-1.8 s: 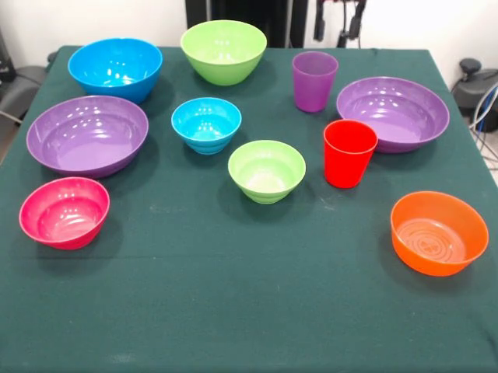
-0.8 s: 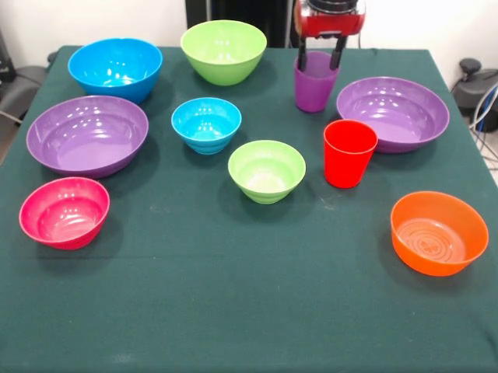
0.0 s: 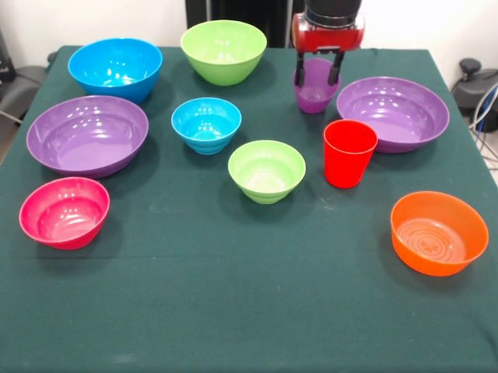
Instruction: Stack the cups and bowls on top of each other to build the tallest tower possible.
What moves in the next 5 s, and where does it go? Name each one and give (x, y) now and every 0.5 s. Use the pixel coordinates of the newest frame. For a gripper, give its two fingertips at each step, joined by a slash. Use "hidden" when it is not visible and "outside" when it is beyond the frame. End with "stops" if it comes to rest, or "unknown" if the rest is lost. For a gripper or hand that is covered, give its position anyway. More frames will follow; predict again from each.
purple cup: (316, 85) (303, 81) (298, 86) (295, 87) (298, 88) (303, 91) (305, 93) (305, 96) (305, 99) (304, 105) (303, 113)
gripper: (331, 84)/(307, 85) (308, 82)/(284, 82) (284, 80)/(260, 80) (284, 83)/(262, 84) (295, 85)/(272, 86) (309, 88)/(286, 90) (308, 89)/(285, 92) (309, 93)/(286, 95) (309, 99)/(286, 101) (307, 105)/(283, 108) (306, 114)/(281, 116)

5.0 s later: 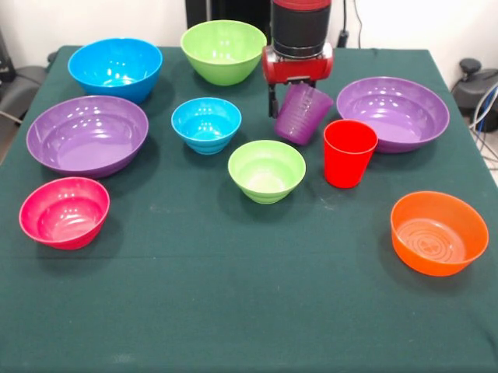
purple cup: (303, 113) (303, 118) (291, 125) (295, 126) (298, 126) (298, 117) (295, 97) (293, 98) (300, 127) (288, 172) (261, 213)
gripper: (306, 114)/(281, 116) (304, 120)/(278, 122) (295, 126)/(269, 127) (280, 128)/(277, 128) (278, 125)/(278, 125) (280, 118)/(280, 118) (273, 92)/(273, 92) (268, 93)/(268, 93) (277, 124)/(277, 124) (268, 170)/(268, 170) (237, 216)/(237, 216)

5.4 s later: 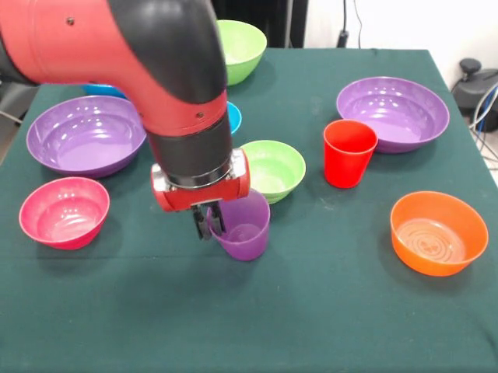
purple cup: (240, 223) (243, 229) (248, 229) (253, 223) (258, 218) (261, 221) (267, 226) (268, 227) (259, 225) (245, 230) (247, 239)
gripper: (217, 238)/(217, 238) (224, 249)/(224, 249) (224, 248)/(224, 248) (236, 233)/(236, 233) (236, 232)/(236, 232) (242, 239)/(242, 239) (247, 244)/(247, 244) (249, 243)/(249, 243) (236, 241)/(236, 241) (218, 246)/(218, 246) (230, 256)/(230, 256)

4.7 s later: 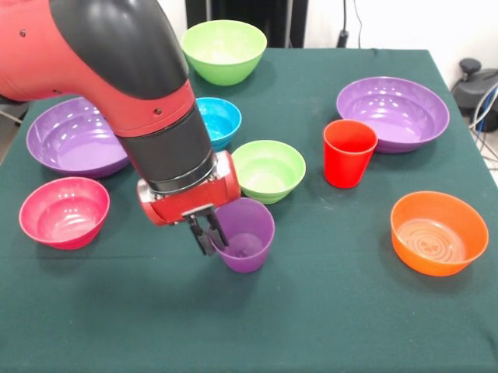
purple cup: (242, 235) (252, 242) (257, 244) stops
gripper: (221, 250)/(221, 250) (233, 259)/(233, 259) (234, 259)/(234, 259) (238, 259)/(238, 259) (238, 259)/(237, 260) (254, 253)/(222, 266) (254, 253)/(221, 266) (260, 252)/(227, 265) (259, 247)/(224, 260) (259, 236)/(222, 249) (251, 203)/(216, 217)

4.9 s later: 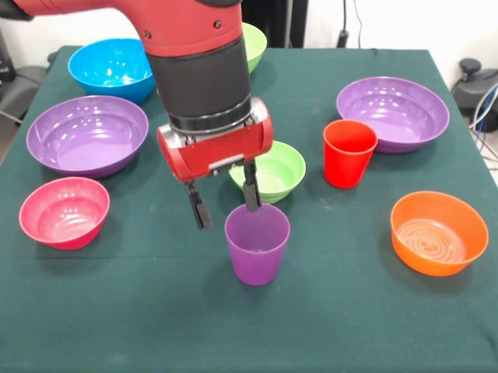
small green bowl: (267, 171) (267, 171) (267, 171) (267, 171) (267, 171) (267, 171) (267, 171) (265, 171) (255, 169) (246, 166) (247, 165)
gripper: (253, 209)/(217, 222) (247, 180)/(213, 192) (245, 164)/(215, 176) (237, 163)/(208, 176) (229, 166)/(200, 178) (237, 172)/(210, 184) (245, 175)/(219, 187) stops

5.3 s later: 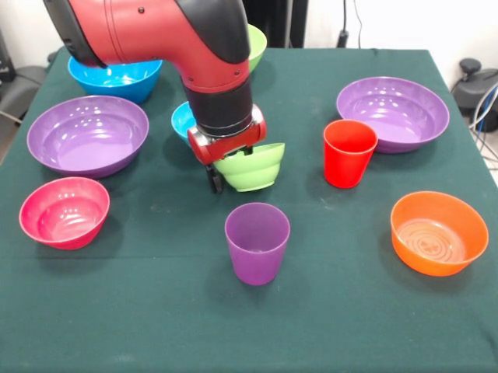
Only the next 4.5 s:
purple cup: (257, 243) (257, 243) (257, 243) (257, 243) (257, 243) (257, 243) (257, 243) (257, 243) (254, 244) (240, 246)
small green bowl: (249, 165) (250, 165) (250, 166) (253, 166) (270, 172) (285, 179) (287, 183) (283, 187) (278, 193) (265, 204)
gripper: (250, 177)/(226, 188) (250, 177)/(226, 188) (250, 177)/(226, 188) (252, 177)/(228, 188) (268, 177)/(245, 189) (286, 180)/(262, 192) (284, 191)/(260, 203) (274, 204)/(248, 216) (262, 214)/(235, 224) (234, 216)/(234, 216)

